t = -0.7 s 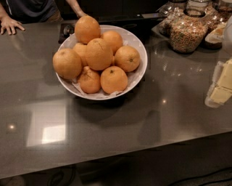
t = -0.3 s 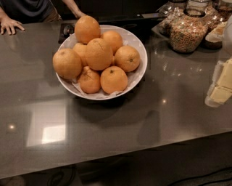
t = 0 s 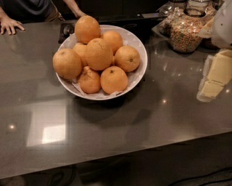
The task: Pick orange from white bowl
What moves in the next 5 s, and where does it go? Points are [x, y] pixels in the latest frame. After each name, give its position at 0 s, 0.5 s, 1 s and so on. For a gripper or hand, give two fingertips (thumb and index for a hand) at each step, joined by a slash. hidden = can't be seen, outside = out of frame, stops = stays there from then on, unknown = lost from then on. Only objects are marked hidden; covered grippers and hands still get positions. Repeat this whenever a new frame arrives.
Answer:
robot gripper: [204, 99]/[198, 35] [196, 93]/[191, 29] [184, 86]/[180, 23] [169, 78]/[167, 16] [150, 68]/[152, 9] [134, 68]/[137, 14] [122, 67]/[125, 16] [112, 64]/[116, 16] [105, 60]/[108, 16] [100, 56]/[103, 17] [98, 56]/[101, 21]
human hand on the left: [25, 30]/[14, 34] [24, 30]/[14, 34] [24, 30]/[14, 34] [24, 30]/[14, 34] [23, 31]/[14, 34] [40, 22]/[31, 26] outside outside outside [31, 3]/[28, 3] [34, 5]/[31, 5]
human hand on the right: [79, 20]/[87, 21] [80, 19]/[87, 22] [79, 19]/[87, 22] [80, 19]/[87, 22] [86, 19]/[91, 21] [110, 16]/[117, 17] [125, 15]/[132, 16] [135, 15]/[143, 15] outside [64, 21]/[68, 21] [64, 21]/[68, 21]

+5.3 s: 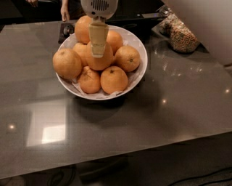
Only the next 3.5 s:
large orange: [99, 54] [99, 54] [99, 54] [99, 54] [99, 54] [101, 51] [108, 44] [112, 39]
robot gripper: [98, 57]/[100, 23] [97, 61]/[100, 27] [96, 65]/[99, 32] [97, 70]/[99, 39] [98, 72]/[100, 42] [101, 69]/[102, 40] [107, 64]/[108, 31] [111, 60]/[113, 25]
human hand on the right: [64, 21]/[67, 21] [57, 22]/[61, 21] [50, 23]/[55, 22] [22, 25]/[27, 24] [12, 26]/[18, 26] [15, 26]/[21, 25] [29, 24]/[33, 25] [38, 23]/[41, 24]

